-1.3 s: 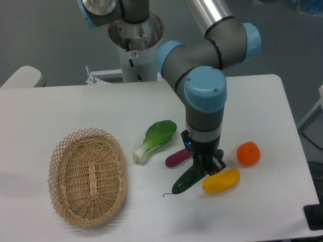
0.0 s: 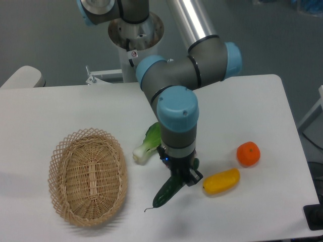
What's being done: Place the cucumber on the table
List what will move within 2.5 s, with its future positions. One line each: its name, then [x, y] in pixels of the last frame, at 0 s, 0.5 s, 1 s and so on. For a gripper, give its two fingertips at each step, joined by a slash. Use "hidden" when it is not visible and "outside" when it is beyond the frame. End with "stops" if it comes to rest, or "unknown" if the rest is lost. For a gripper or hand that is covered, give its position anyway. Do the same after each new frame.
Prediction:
dark green cucumber: [176, 183] [174, 208] [171, 212] [168, 210] [166, 207] [166, 205]
gripper: [183, 181]/[175, 174] [184, 201]/[175, 196] [179, 205]/[170, 201] [175, 203]/[166, 198] [187, 209]/[161, 195] [193, 202]/[169, 182]

